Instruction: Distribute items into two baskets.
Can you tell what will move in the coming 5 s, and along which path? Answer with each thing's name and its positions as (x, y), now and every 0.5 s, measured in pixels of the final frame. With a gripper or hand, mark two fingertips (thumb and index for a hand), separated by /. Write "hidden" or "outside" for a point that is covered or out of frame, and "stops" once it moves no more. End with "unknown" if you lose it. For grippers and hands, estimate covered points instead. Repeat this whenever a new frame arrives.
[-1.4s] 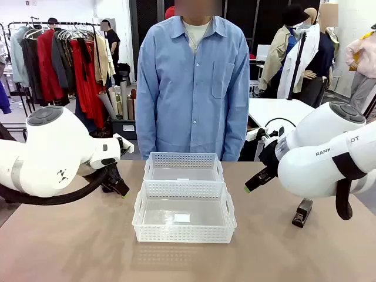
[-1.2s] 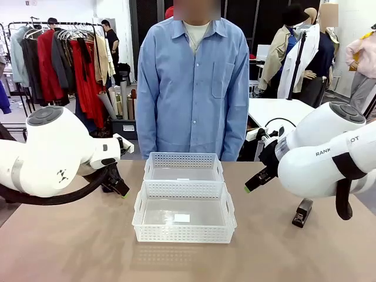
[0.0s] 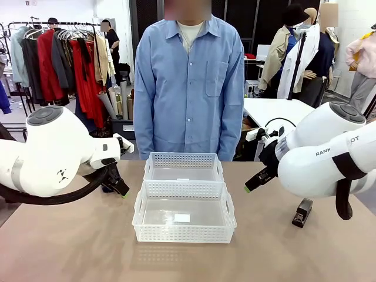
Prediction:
human hand: outside outside outside outside outside (169, 106)/(166, 108) (149, 118)/(132, 121) (140, 133)/(119, 141) (139, 136)/(118, 144) (141, 136)/(121, 144) (143, 136)/(122, 142)
robot's left gripper: (126, 194)/(106, 183) (125, 187)/(105, 176) (109, 163)/(88, 154) (67, 150)/(54, 141) (39, 145)/(33, 137) (36, 139)/(31, 132) (37, 139)/(32, 132) (37, 139)/(31, 132) (37, 139)/(31, 132) (40, 138)/(33, 132) (70, 126)/(55, 125)
robot's right gripper: (267, 179)/(248, 190) (270, 174)/(251, 184) (286, 160)/(266, 168) (322, 146)/(307, 149) (353, 141)/(342, 139) (359, 137)/(352, 138) (360, 138)/(353, 139) stops

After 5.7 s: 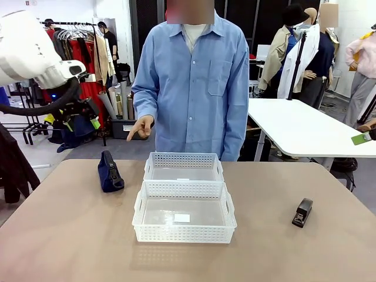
robot's left gripper: (97, 127)/(75, 129) (107, 134)/(83, 137) (113, 140)/(89, 145) (116, 147)/(93, 152) (115, 155)/(92, 160) (116, 163)/(94, 168) (118, 167)/(95, 172) (119, 167)/(96, 173) (119, 168)/(97, 173) (116, 170)/(102, 174) (111, 173)/(107, 173)

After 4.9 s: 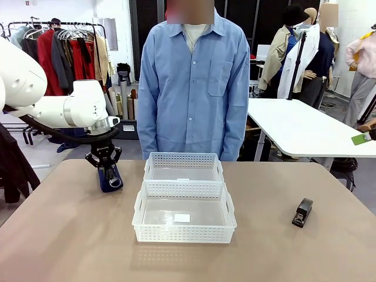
navy CAMPUS pencil case: (109, 173) (109, 173) (95, 159) (81, 146) (66, 133) (66, 138) stops
human hand: outside outside outside outside outside outside outside (182, 134)/(178, 137) (195, 117)/(188, 121) (192, 127)/(182, 136) (189, 128)/(180, 137)
robot's left gripper: (112, 173)/(106, 174) (110, 173)/(108, 173) (108, 158)/(106, 158) (83, 148)/(81, 148) (56, 135)/(55, 134) (56, 140)/(55, 139) stops

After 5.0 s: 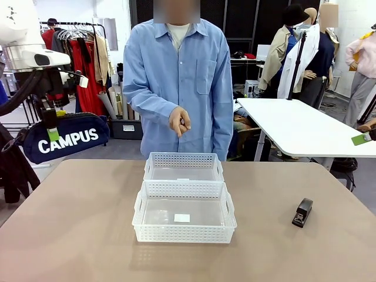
navy CAMPUS pencil case: (66, 138) (67, 138) (70, 146) (75, 165) (85, 176) (100, 179) (121, 183) (128, 185) (60, 175) (55, 178) (55, 177)
human hand: (189, 128)/(180, 137) (190, 130)/(181, 139) (193, 132)/(183, 141) (195, 133)/(185, 141) (194, 133)/(184, 142) (192, 134)/(184, 143) (190, 136)/(185, 142) (197, 133)/(186, 111) (190, 122)/(177, 101) (189, 122)/(176, 103) (188, 125)/(176, 107)
robot's left gripper: (56, 140)/(55, 139) (56, 140)/(55, 139) (61, 146)/(60, 145) (62, 167)/(62, 166) (74, 180)/(74, 179) (88, 179)/(88, 177) (110, 181)/(111, 179) (117, 182)/(118, 181) (49, 174)/(51, 172) (44, 178)/(45, 176) (44, 177)/(45, 175)

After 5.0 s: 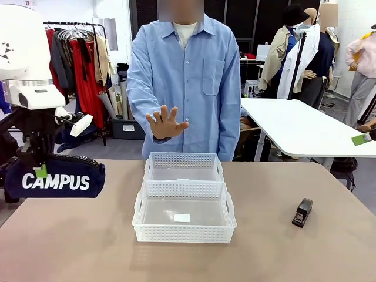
navy CAMPUS pencil case: (55, 177) (55, 177) (55, 177) (55, 177) (55, 177) (56, 176) (62, 170) (86, 155) (116, 148) (140, 143) (157, 141)
human hand: (188, 125)/(176, 107) (190, 122)/(178, 106) (190, 105)/(179, 97) (189, 126)/(179, 138) (186, 129)/(176, 144) (185, 129)/(175, 145) (185, 129)/(176, 144) (188, 129)/(178, 143) (191, 128)/(181, 143) (193, 128)/(183, 142) (193, 127)/(184, 142)
robot's left gripper: (44, 177)/(45, 175) (44, 177)/(45, 175) (44, 177)/(45, 175) (44, 177)/(45, 175) (44, 177)/(45, 175) (44, 177)/(45, 175) (48, 170)/(50, 169) (77, 153)/(79, 152) (109, 147)/(110, 146) (131, 142)/(132, 141) (147, 141)/(148, 140)

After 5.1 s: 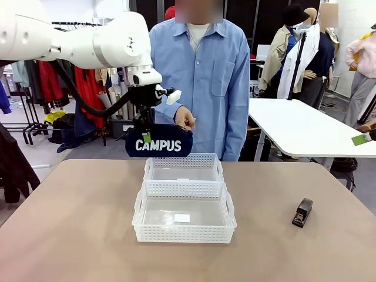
navy CAMPUS pencil case: (159, 141) (169, 143) (175, 146) (176, 152) (177, 159) (178, 166) (179, 171) stops
human hand: (193, 127)/(184, 142) (193, 127)/(184, 142) (193, 127)/(184, 142) (194, 128)/(185, 142) (193, 131)/(185, 143) (190, 138)/(184, 145) outside outside outside outside outside
robot's left gripper: (149, 141)/(150, 140) (160, 144)/(160, 143) (166, 146)/(166, 146) (166, 153)/(167, 152) (169, 158)/(169, 157) (170, 165)/(170, 165) (171, 172)/(171, 171) (171, 172)/(172, 169) (170, 165)/(173, 158) (165, 162)/(171, 155) (166, 162)/(172, 154)

